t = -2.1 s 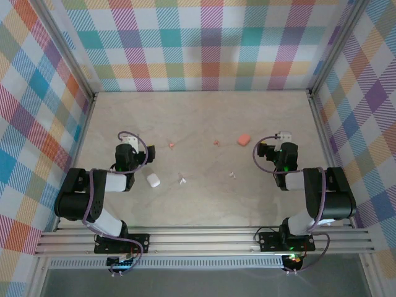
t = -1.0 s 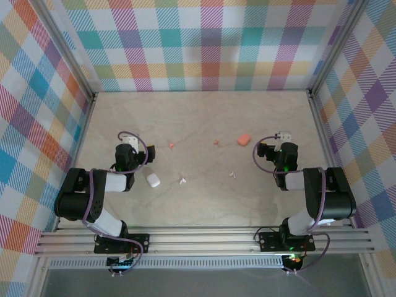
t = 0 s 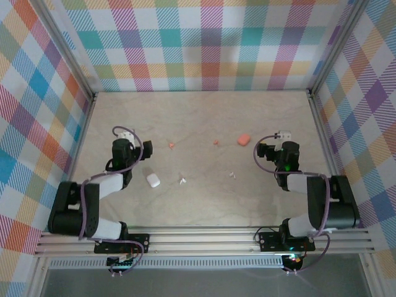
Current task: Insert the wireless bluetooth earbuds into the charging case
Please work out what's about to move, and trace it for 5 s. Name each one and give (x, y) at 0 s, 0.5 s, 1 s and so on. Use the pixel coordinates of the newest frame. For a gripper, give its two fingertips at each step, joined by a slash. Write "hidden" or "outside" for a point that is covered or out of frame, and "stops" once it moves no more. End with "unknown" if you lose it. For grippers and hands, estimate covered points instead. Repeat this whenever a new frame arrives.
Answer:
white charging case: (153, 180) (153, 180) (153, 180) (153, 180) (153, 180) (152, 179) hidden (199, 149) (203, 146) (204, 146) (206, 144)
robot's left gripper: (125, 144)/(146, 142) (117, 155)/(135, 146) (142, 191)/(152, 184) (149, 187)/(158, 181) (148, 183)/(158, 178) (154, 179)/(162, 178) (181, 158)/(188, 160) (198, 153)/(203, 159) (203, 149)/(207, 156) (203, 150)/(207, 157) (185, 133)/(203, 147)
robot's right gripper: (262, 142)/(283, 142) (248, 130)/(268, 131) (206, 167)/(224, 163) (208, 168)/(227, 166) (210, 167)/(230, 165) (215, 164)/(235, 164) (216, 148)/(231, 152) (208, 150)/(217, 154) (205, 151)/(213, 154) (207, 153)/(207, 153) (209, 146)/(210, 146)

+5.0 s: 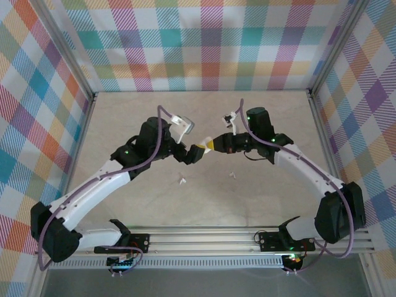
white charging case: (206, 144) (207, 134) (205, 124) (205, 120) (205, 120) (205, 120) (206, 121) (205, 129) (201, 140) (199, 146) (199, 150)
robot's left gripper: (186, 133)/(203, 148) (183, 135)/(197, 142) (196, 121)/(200, 124) (201, 121)/(202, 121) (203, 123)/(204, 123) (204, 124)/(205, 124) (204, 127)/(205, 128) (203, 133)/(205, 135) (195, 141)/(197, 144) (197, 149)/(198, 152) (196, 154)/(197, 157)
robot's right gripper: (209, 146)/(210, 146) (211, 137)/(211, 136) (209, 124)/(209, 123) (209, 122)/(209, 122) (208, 122)/(208, 121) (208, 121)/(208, 120) (209, 127)/(209, 126) (209, 130)/(213, 125) (211, 137)/(216, 130) (202, 151)/(206, 141) (201, 143)/(207, 135)

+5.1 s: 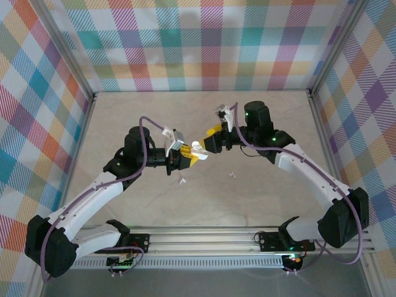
white charging case: (199, 150) (195, 153) (190, 156) (185, 158) (185, 159) (185, 160) (184, 161) (187, 158) (193, 151) (196, 151) (200, 150)
robot's left gripper: (196, 154)/(197, 158) (195, 155)/(196, 157) (186, 163)/(188, 165) (182, 163)/(184, 165) (181, 164)/(183, 167) (181, 165)/(183, 168) (181, 166)/(183, 168) (181, 164)/(183, 167) (189, 155)/(191, 157) (190, 157)/(192, 159) (194, 154)/(195, 157)
robot's right gripper: (201, 141)/(208, 133) (205, 138)/(213, 131) (219, 143)/(231, 139) (228, 159)/(238, 156) (230, 174)/(238, 170) (227, 176)/(235, 172) (226, 178)/(233, 174) (228, 176)/(232, 174) (227, 171)/(230, 169) (226, 158)/(228, 158) (223, 141)/(224, 140)

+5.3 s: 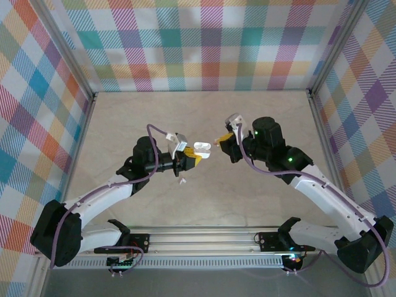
white charging case: (202, 150) (202, 149) (202, 148) (201, 147) (200, 147) (198, 145) (189, 147) (180, 152) (173, 154) (166, 153) (160, 158)
white earbud: (216, 142) (212, 143) (208, 144) (205, 145) (202, 146) (200, 147) (192, 148) (183, 152) (176, 154) (169, 153) (163, 157)
robot's left gripper: (199, 155)/(200, 157) (200, 156)/(202, 158) (201, 152)/(202, 154) (199, 151)/(200, 154) (198, 150)/(199, 153) (196, 149)/(198, 152) (187, 151)/(189, 154) (178, 158)/(181, 160) (172, 159)/(174, 161) (165, 159)/(168, 160) (159, 166)/(162, 167)
robot's right gripper: (219, 140)/(220, 139) (212, 143)/(213, 142) (209, 144)/(210, 143) (208, 146)/(209, 145) (205, 146)/(206, 144) (200, 150)/(205, 142) (199, 145)/(205, 138) (198, 143)/(204, 139) (201, 160)/(208, 159) (190, 184)/(195, 183) (181, 182)/(183, 181)

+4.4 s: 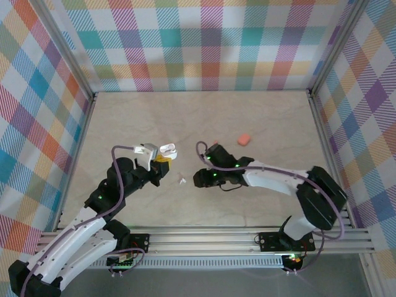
white charging case: (168, 152) (160, 158) (161, 159) (161, 160) (161, 162) (161, 163) (159, 164) (157, 165) (156, 167) stops
white earbud: (171, 152) (163, 157) (164, 158) (164, 160) (164, 161) (164, 162) (162, 163) (160, 165) (159, 166) stops
robot's left gripper: (167, 158)/(169, 159) (160, 164)/(163, 165) (160, 166)/(163, 168) (160, 166)/(163, 168) (160, 168)/(163, 170) (160, 168)/(163, 170) (158, 169)/(161, 171) (156, 171)/(159, 172) (155, 173)/(158, 174) stops
robot's right gripper: (195, 182)/(202, 181) (182, 183)/(184, 183) (181, 181)/(183, 181) (182, 184)/(183, 184) (184, 177)/(184, 177) (182, 172)/(186, 171) (175, 178)/(183, 175) (177, 177)/(185, 174) (177, 180)/(186, 176) stops

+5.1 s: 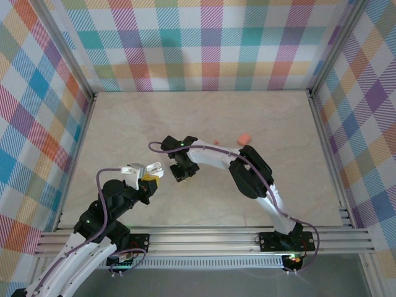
white charging case: (155, 170) (158, 172) (163, 168) (169, 164) (174, 158) (183, 143) (193, 131) (193, 127) (190, 126) (186, 126) (186, 128)
white earbud: (158, 170) (161, 171) (166, 168) (172, 164) (177, 157) (186, 143) (196, 131) hidden hidden hidden hidden
white earbud: (184, 179) (184, 179) hidden hidden hidden hidden hidden (191, 124) (187, 124) (183, 126) (183, 128)
robot's left gripper: (154, 176)/(157, 177) (157, 178)/(160, 179) (161, 172)/(164, 174) (168, 170)/(170, 172) (171, 163)/(173, 165) (180, 148)/(183, 151) (192, 137)/(195, 138) (192, 131)/(195, 133) (190, 130)/(193, 132) (187, 131)/(190, 132) (186, 132)/(189, 134)
robot's right gripper: (181, 179)/(186, 176) (183, 176)/(186, 175) (198, 164)/(200, 164) (197, 149)/(199, 148) (199, 136)/(202, 136) (200, 131)/(203, 130) (201, 127)/(204, 126) (194, 122)/(198, 121) (188, 120)/(190, 120) (183, 124)/(185, 124) (183, 126)/(185, 125)

